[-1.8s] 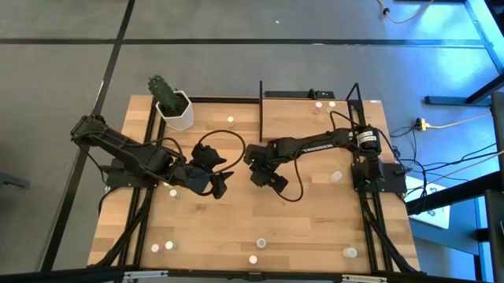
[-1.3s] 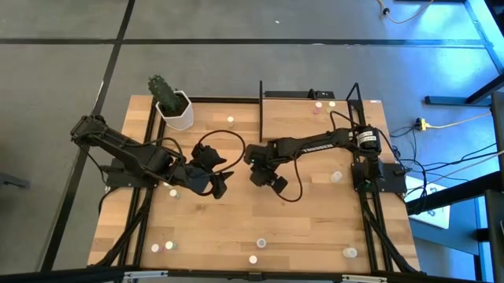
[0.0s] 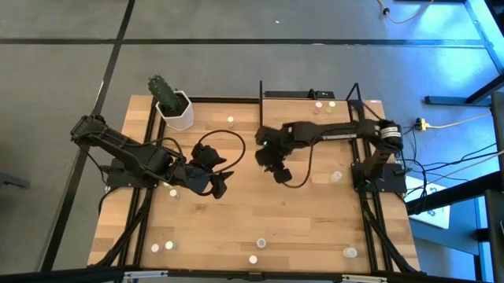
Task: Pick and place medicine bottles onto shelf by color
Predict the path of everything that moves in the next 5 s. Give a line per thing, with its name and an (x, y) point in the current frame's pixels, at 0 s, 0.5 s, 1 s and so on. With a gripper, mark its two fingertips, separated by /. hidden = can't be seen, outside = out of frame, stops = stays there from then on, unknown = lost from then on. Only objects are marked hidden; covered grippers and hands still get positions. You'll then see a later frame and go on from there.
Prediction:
robot's left gripper: (227, 161)/(233, 172) (227, 158)/(234, 168) (225, 140)/(234, 149) (225, 139)/(234, 148) (225, 139)/(234, 148) (225, 139)/(234, 148) (225, 139)/(234, 148) (225, 139)/(234, 148) (225, 139)/(234, 148) (225, 139)/(234, 148) (224, 153)/(232, 162)
robot's right gripper: (265, 171)/(263, 165) (278, 133)/(279, 128) (292, 109)/(296, 105) (293, 107)/(296, 103) (293, 106)/(296, 103) (294, 110)/(296, 106) (294, 110)/(296, 105) (294, 112)/(298, 104) (296, 110)/(300, 102) (296, 105)/(300, 97) (295, 106)/(299, 96)

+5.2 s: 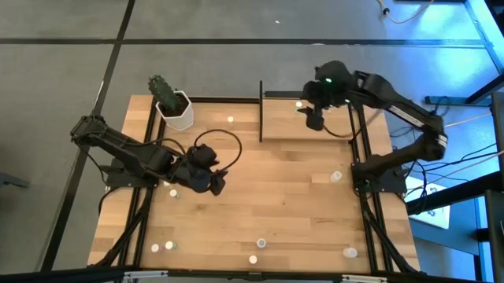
robot's left gripper: (219, 165)/(227, 174) (194, 186)/(202, 196) (200, 190)/(208, 198) (204, 182)/(212, 191) (204, 181)/(211, 191) (206, 177)/(213, 187) stops
robot's right gripper: (298, 111)/(300, 99) (306, 130)/(304, 116) (326, 153)/(322, 140) (344, 170)/(342, 158) (341, 176)/(343, 166) (337, 175)/(343, 167) (334, 174)/(341, 167) (334, 177)/(342, 169) (335, 179)/(341, 171) (332, 181)/(338, 173) (330, 181)/(334, 176)

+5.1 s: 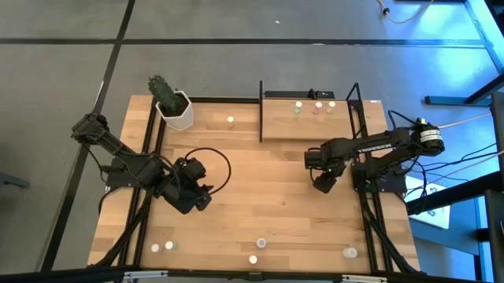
robot's left gripper: (206, 177)/(213, 187) (205, 177)/(213, 187) (205, 177)/(213, 187) (205, 177)/(213, 187) (205, 177)/(213, 187) (206, 177)/(213, 187) (221, 173)/(228, 185) (252, 167)/(254, 180) (258, 167)/(260, 179) stops
robot's right gripper: (329, 181)/(333, 175) (311, 176)/(315, 171) (285, 176)/(285, 169) (280, 177)/(279, 171) (279, 179)/(278, 168) (277, 176)/(276, 164) (281, 162)/(281, 148) (296, 152)/(297, 138) (301, 163)/(299, 148) (287, 179)/(284, 166) (280, 178)/(278, 165)

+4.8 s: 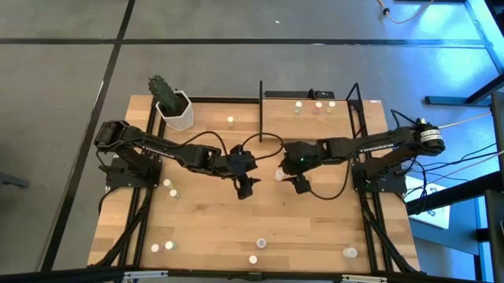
white medicine bottle: (280, 175) (280, 175) (280, 174) (280, 172) (280, 149) (282, 116) (281, 108) stops
robot's right gripper: (282, 180)/(279, 167) (280, 180)/(277, 168) (279, 181)/(276, 171) (278, 179)/(277, 172) (278, 152)/(278, 145) (282, 115)/(285, 109) (277, 110)/(280, 104) stops

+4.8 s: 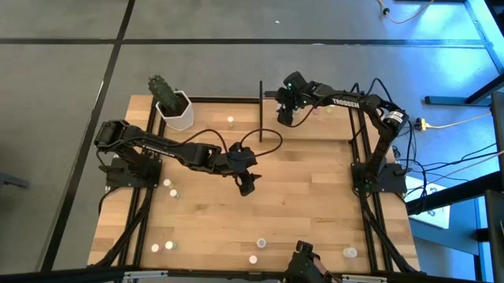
robot's left gripper: (257, 165)/(261, 176) (257, 165)/(261, 176) (254, 168)/(258, 179) (249, 171)/(252, 183) (241, 177)/(243, 191) (216, 186)/(220, 198) (197, 179)/(207, 185) (219, 142)/(228, 147) (227, 121)/(236, 127) stops
robot's right gripper: (277, 111)/(280, 103) (277, 106)/(280, 97) (281, 98)/(284, 89) (302, 138)/(299, 125) (317, 175)/(313, 162) (311, 180)/(308, 168) (307, 183)/(304, 170) (306, 179)/(303, 166) stops

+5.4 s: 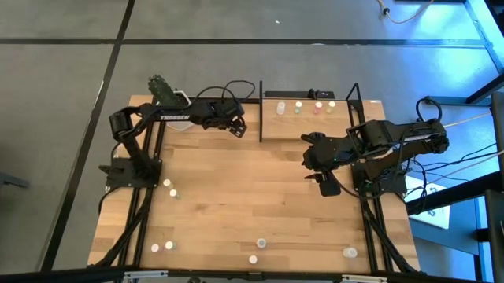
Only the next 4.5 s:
robot's right gripper: (306, 178)/(303, 165) (306, 178)/(303, 165) (306, 178)/(303, 165) (306, 178)/(303, 165) (304, 173)/(302, 160) (300, 151)/(302, 138) stops

